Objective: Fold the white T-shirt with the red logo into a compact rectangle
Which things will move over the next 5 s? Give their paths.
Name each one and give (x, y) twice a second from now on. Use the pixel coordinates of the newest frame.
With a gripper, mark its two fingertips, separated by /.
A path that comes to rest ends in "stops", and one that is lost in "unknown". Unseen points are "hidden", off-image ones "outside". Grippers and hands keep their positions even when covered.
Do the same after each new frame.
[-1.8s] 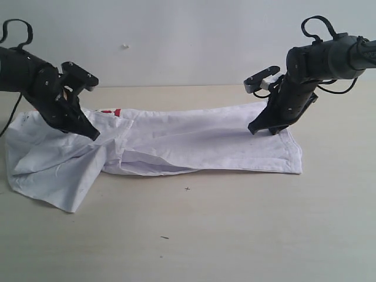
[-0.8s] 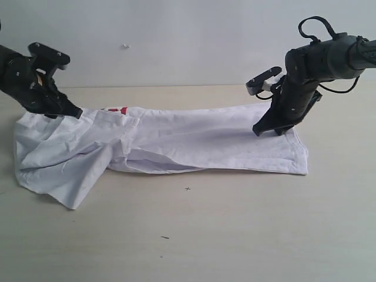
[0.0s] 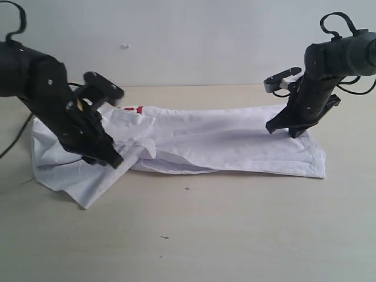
white T-shirt with red logo: (169, 147) (169, 147) (171, 145) (178, 141) (175, 142) stops
robot's left gripper: (91, 150)/(107, 162) (100, 167)/(125, 190) (95, 184)/(96, 185) (96, 128)/(96, 129) (92, 93)/(106, 107) (96, 154)/(109, 168) (110, 166)/(121, 183) (108, 159)/(119, 175) (104, 131)/(114, 147) (107, 105)/(119, 120) (123, 141)/(132, 158)

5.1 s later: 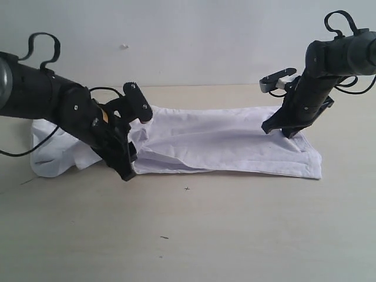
robot's left gripper: (125, 145)/(134, 163) (124, 136)/(134, 158) (111, 136)/(121, 157) (114, 133)/(119, 145) (119, 91)/(120, 103) (100, 134)/(108, 142) (88, 159)/(104, 180) (79, 149)/(80, 150) (85, 115)/(86, 117) (89, 95)/(98, 111) (105, 128)/(113, 143)

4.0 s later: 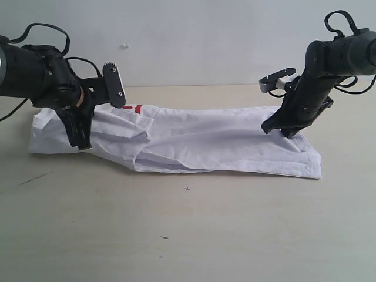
white T-shirt with red logo: (177, 139) (177, 139) (177, 139) (176, 139) (176, 139) (176, 139) (176, 139) (176, 140) (171, 149) (166, 157) (168, 158)
robot's left gripper: (85, 115)/(86, 117) (89, 95)/(98, 111) (105, 128)/(113, 143) (109, 123)/(116, 145) (112, 135)/(112, 137) (120, 101)/(118, 106) (115, 95)/(116, 105) (72, 148)/(72, 149) (66, 163)/(66, 164) (52, 190)/(52, 190) (59, 117)/(59, 118)

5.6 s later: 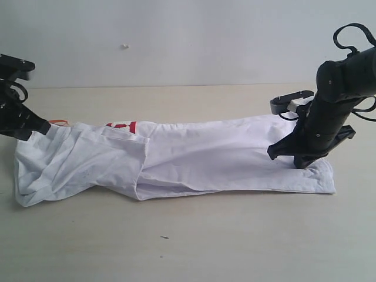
white T-shirt with red logo: (172, 159) (172, 159) (172, 159) (172, 159) (180, 153) (202, 148) (236, 150) (236, 156) stops
robot's left gripper: (31, 137)/(32, 137) (18, 146)/(29, 147) outside/(27, 147) (22, 162)/(31, 159) (37, 100)/(42, 98) (182, 51)/(187, 50) (269, 92)/(288, 93) (186, 65)/(208, 71) (127, 23)/(128, 24) (101, 42)/(102, 42) (75, 32)/(76, 32)
robot's right gripper: (296, 169)/(297, 169) (298, 169)/(298, 169) (295, 166)/(296, 166) (291, 92)/(292, 92) (309, 43)/(309, 43) outside outside (351, 31)/(368, 29) (295, 132)/(315, 135) (282, 136)/(305, 139) (276, 152)/(300, 157)

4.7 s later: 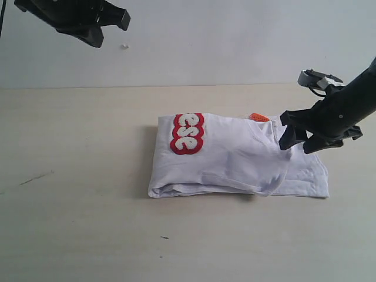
white T-shirt with red logo: (236, 156) (235, 156) (234, 157) (235, 155) (259, 152) (314, 153) (355, 157) (372, 164) (372, 166) (354, 165) (276, 164)
robot's left gripper: (99, 42)/(99, 42) (60, 30)/(61, 30) (53, 29)/(54, 29) (54, 30)/(55, 30) (56, 27)/(56, 27) (57, 26)/(57, 26) (60, 26)/(61, 26) (61, 29)/(62, 29) (61, 29)/(62, 29) (55, 31)/(56, 31) (52, 26)/(53, 26)
robot's right gripper: (279, 147)/(302, 151) (267, 148)/(289, 155) (272, 156)/(291, 163) (277, 147)/(281, 148) (330, 108)/(335, 108) outside outside outside outside (333, 175)/(333, 175) (244, 174)/(244, 174)

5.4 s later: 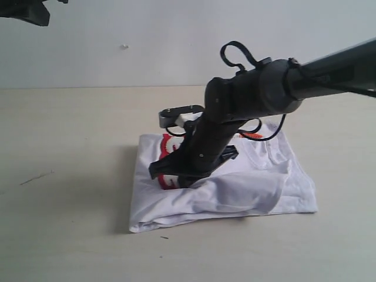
white T-shirt with red logo: (220, 176) (203, 183) (203, 183) (207, 179) (219, 170) (230, 160) (258, 158) (280, 156) (273, 160) (239, 166) (199, 172)
robot's left gripper: (46, 21)/(47, 21) (31, 3)/(32, 3) (26, 8)/(26, 8) (25, 9)/(26, 9) (26, 6)/(26, 6) (26, 4)/(27, 4) outside outside outside outside outside
robot's right gripper: (181, 185)/(181, 185) (192, 144)/(196, 142) (256, 165)/(283, 163) (248, 185)/(275, 185) (259, 169)/(263, 168) (285, 100)/(289, 99) (340, 79)/(345, 75) (351, 98)/(366, 86) (284, 160)/(284, 160) (223, 179)/(223, 179) (181, 183)/(181, 183)

